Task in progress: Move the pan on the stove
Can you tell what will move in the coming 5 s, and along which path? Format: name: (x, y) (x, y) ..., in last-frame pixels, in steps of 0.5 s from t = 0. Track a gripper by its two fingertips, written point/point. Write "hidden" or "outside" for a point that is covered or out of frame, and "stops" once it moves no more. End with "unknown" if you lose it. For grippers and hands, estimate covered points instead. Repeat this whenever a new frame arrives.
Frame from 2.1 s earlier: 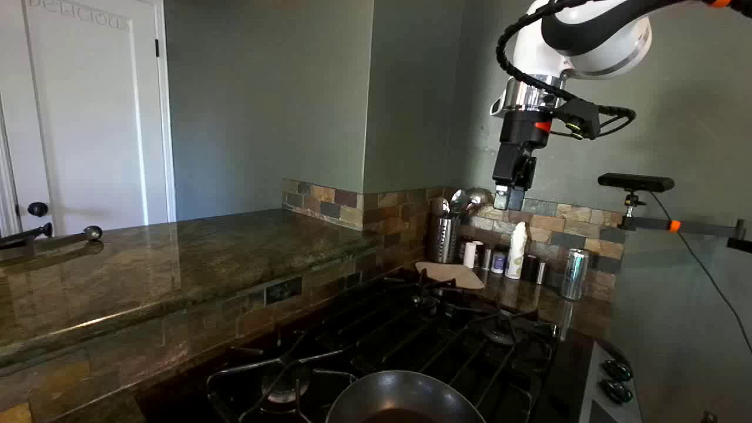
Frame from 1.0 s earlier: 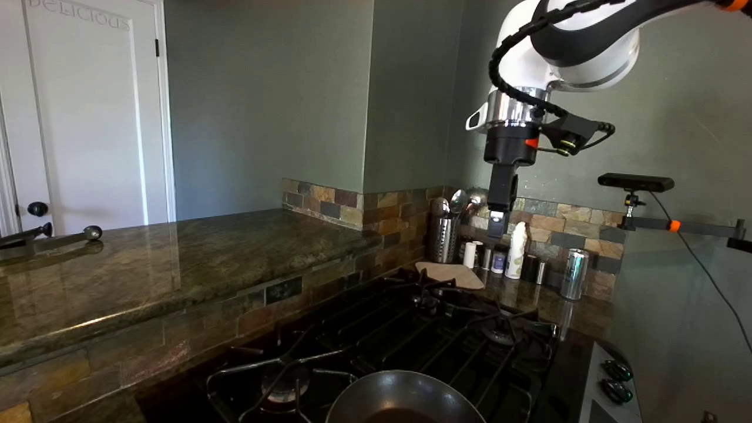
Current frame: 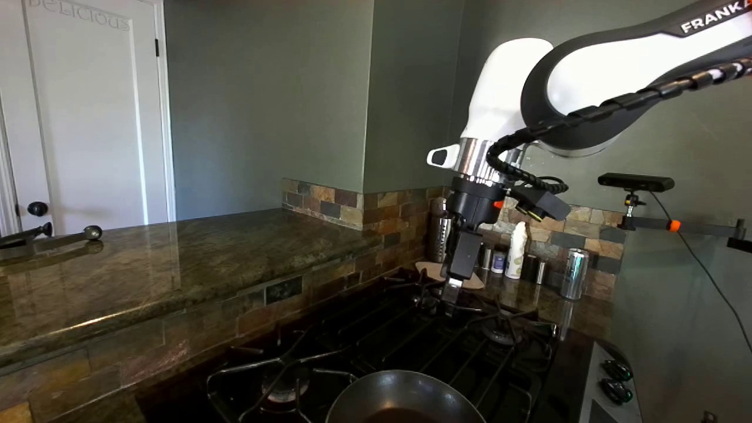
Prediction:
dark frying pan: (404, 416) (404, 416) (404, 416) (404, 416) (404, 416) (404, 416) (404, 416) (400, 416) (394, 413) (387, 408) (372, 402)
gripper: (446, 279)/(449, 301) (444, 288)/(446, 312) (419, 316)/(421, 345) (410, 347)/(415, 380) (408, 364)/(415, 398) (399, 377)/(403, 396) (397, 379)/(401, 399) (395, 387)/(395, 391) (390, 380)/(391, 383) (389, 370)/(390, 373) (380, 368)/(379, 370)

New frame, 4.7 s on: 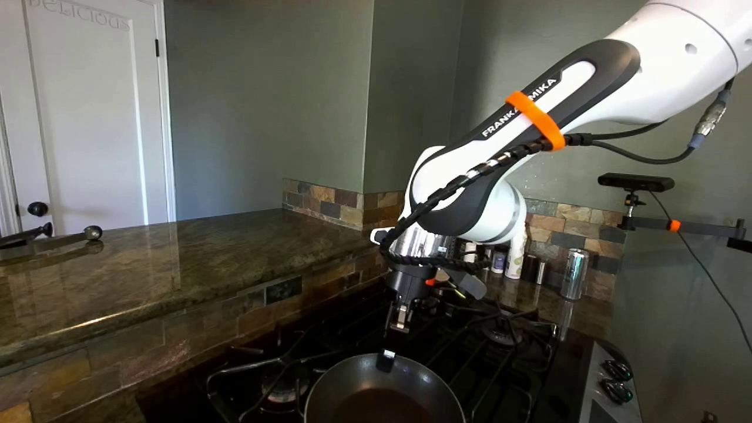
dark frying pan: (382, 405) (364, 399) (351, 394) (339, 389) (326, 384) (314, 377) (306, 370) (301, 368) stops
gripper: (385, 368)/(385, 370) (375, 364)/(375, 367) (369, 357)/(368, 359) (364, 354)/(362, 355) (358, 350)/(356, 351) (354, 342)/(352, 343) (351, 336)/(348, 337) (346, 335)/(344, 336) (343, 335)/(340, 336) (349, 339)/(334, 345) (353, 326)/(325, 338)

